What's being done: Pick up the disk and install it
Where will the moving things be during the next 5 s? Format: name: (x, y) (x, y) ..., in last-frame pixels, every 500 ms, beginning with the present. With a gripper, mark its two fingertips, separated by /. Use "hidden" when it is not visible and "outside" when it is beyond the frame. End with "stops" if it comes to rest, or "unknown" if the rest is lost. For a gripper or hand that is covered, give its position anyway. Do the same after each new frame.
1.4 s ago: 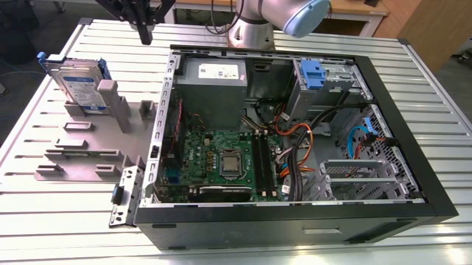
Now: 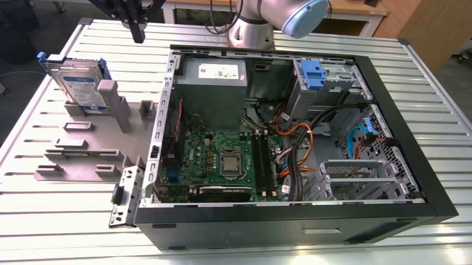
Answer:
gripper: (143, 41)/(142, 41) (142, 41)/(142, 41) (141, 41)/(141, 41) (139, 41)/(139, 41) (135, 41)/(135, 41) (132, 41)/(132, 41) (130, 41)/(130, 41) (129, 41)/(129, 41) (127, 41)/(127, 41) (125, 42)/(124, 42) (121, 42)/(121, 42)

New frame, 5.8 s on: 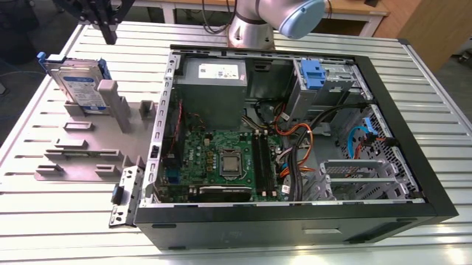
gripper: (115, 42)/(115, 42) (112, 42)/(111, 42) (109, 42)/(108, 42) (106, 43)/(105, 42) (103, 43)/(103, 43) (100, 43)/(100, 43) (98, 43)/(98, 43) (95, 43)/(95, 43) (93, 43)/(92, 43) (90, 43)/(89, 43) (87, 43)/(87, 43)

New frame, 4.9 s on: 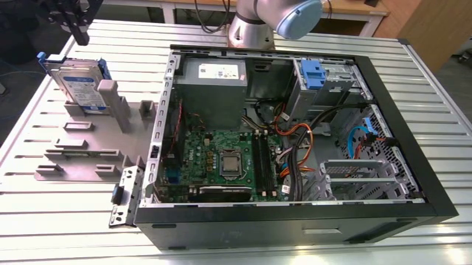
gripper: (88, 43)/(87, 43) (85, 44)/(84, 44) (81, 44)/(80, 44) (78, 44)/(78, 44) (75, 44)/(75, 44) (73, 44)/(72, 44) (70, 44)/(69, 44) (67, 44)/(66, 44) (64, 44)/(64, 44) (61, 44)/(61, 44) (59, 45)/(59, 45)

